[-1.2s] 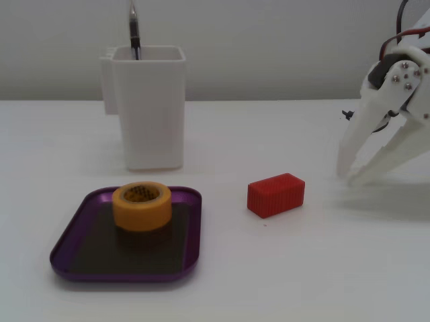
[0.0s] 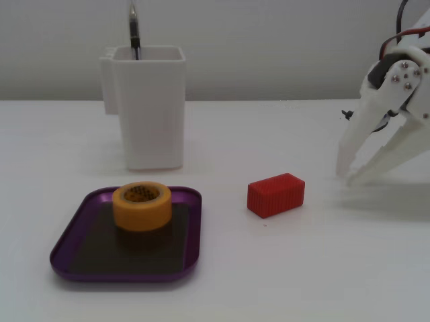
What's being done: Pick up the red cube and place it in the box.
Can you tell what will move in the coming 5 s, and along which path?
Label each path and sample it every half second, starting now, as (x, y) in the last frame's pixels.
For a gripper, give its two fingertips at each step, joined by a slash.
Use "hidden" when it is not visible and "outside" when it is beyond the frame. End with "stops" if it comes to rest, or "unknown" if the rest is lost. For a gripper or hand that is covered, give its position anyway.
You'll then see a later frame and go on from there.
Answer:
red block: (275, 195) (275, 195) (275, 195) (275, 195) (275, 195) (275, 195) (257, 147) (226, 68) (169, 197) (145, 229) (137, 220)
white robot gripper: (340, 176)/(348, 184) (299, 67)/(321, 89) (246, 112)/(307, 138) (260, 159)/(308, 178) (256, 171)/(306, 192) (257, 186)/(298, 207) (231, 148)/(271, 169) (189, 75)/(240, 99) (135, 201)/(189, 216) (114, 233)/(164, 246) (110, 221)/(155, 235)

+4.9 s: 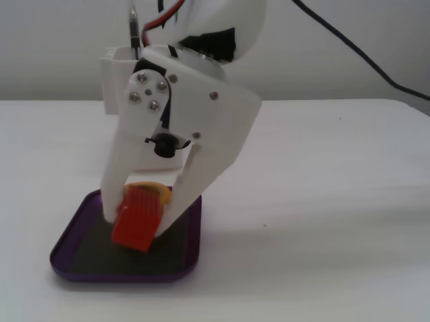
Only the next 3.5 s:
red block: (138, 219) (132, 226) (127, 233) (122, 241) stops
white robot gripper: (110, 221)/(155, 235) outside outside outside outside outside (363, 193)/(370, 197) (363, 193)/(370, 197)

